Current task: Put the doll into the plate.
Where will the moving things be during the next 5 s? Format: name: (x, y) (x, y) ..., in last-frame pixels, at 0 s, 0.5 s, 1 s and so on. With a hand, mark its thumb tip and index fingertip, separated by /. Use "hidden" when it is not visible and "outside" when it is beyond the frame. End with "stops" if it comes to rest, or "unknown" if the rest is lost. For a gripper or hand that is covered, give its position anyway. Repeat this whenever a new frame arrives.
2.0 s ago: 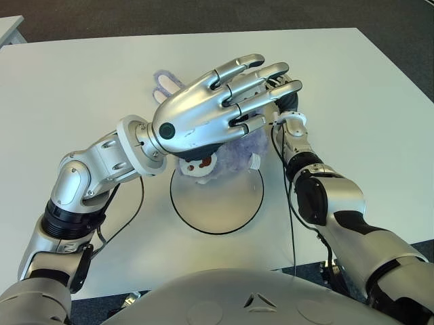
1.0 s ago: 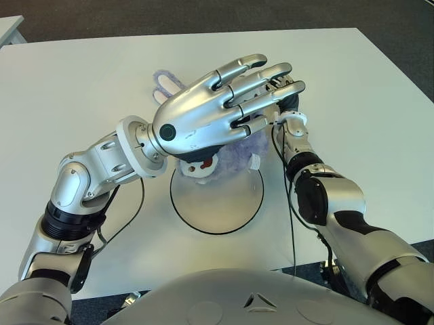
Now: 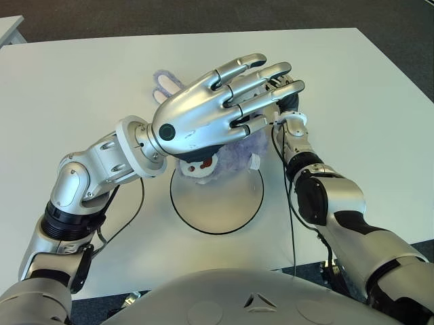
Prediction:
left robot hand: (267, 121)/(303, 85) (267, 121)/(303, 85) (267, 120)/(303, 85) (267, 120)/(303, 85) (264, 114)/(298, 78) (250, 80)/(271, 41) (207, 104)/(208, 9) (205, 112)/(211, 18) (203, 100)/(200, 2) (183, 93)/(159, 0) (136, 65)/(85, 0)

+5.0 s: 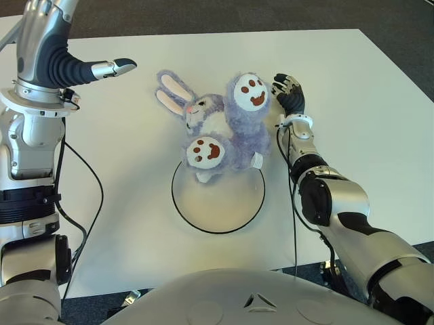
left robot hand: (136, 65)/(85, 0) (133, 47)/(76, 0) (138, 42)/(104, 0) (132, 45)/(108, 17) (132, 41)/(111, 20) (130, 42)/(112, 27) (130, 50)/(113, 39) (132, 55)/(117, 46) (134, 60)/(121, 53) (138, 66)/(125, 61) (141, 71)/(129, 67)
right robot hand: (273, 89)/(275, 77) (273, 88)/(273, 77) (271, 85)/(273, 76) (270, 85)/(273, 75) (271, 84)/(273, 74) (271, 83)/(275, 74) (272, 83)/(277, 72) (272, 82)/(277, 72) (273, 81)/(278, 72) (269, 81)/(279, 71) (266, 80)/(279, 70)

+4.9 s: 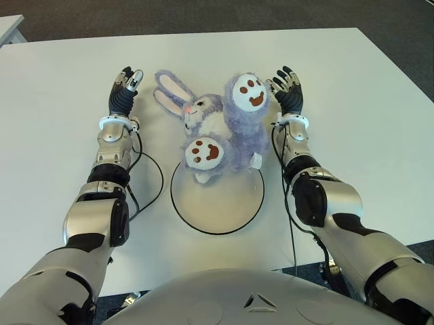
left robot hand: (141, 71)/(129, 67) (142, 72)/(130, 69) (140, 72)/(129, 70) (138, 72)/(128, 70) (137, 72)/(127, 70) (136, 72)/(126, 71) (136, 72)/(126, 71) (134, 73)/(124, 71) (132, 73)/(121, 70) (131, 75)/(119, 69) (131, 75)/(117, 67)
right robot hand: (267, 81)/(279, 70) (266, 80)/(279, 70) (266, 79)/(280, 70) (267, 78)/(280, 70) (267, 77)/(280, 71) (268, 75)/(280, 71) (271, 73)/(280, 69) (270, 72)/(280, 68) (265, 76)/(277, 69) (261, 78)/(275, 69) (259, 80)/(275, 69)

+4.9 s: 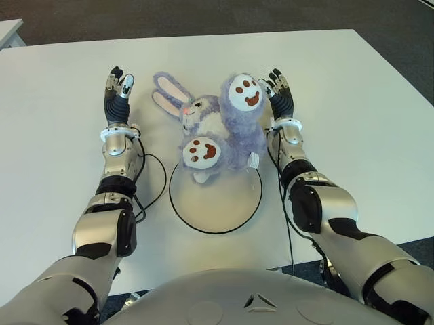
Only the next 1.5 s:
right robot hand: (259, 80)/(275, 69) (259, 80)/(275, 66) (258, 80)/(275, 62) (258, 79)/(277, 58)

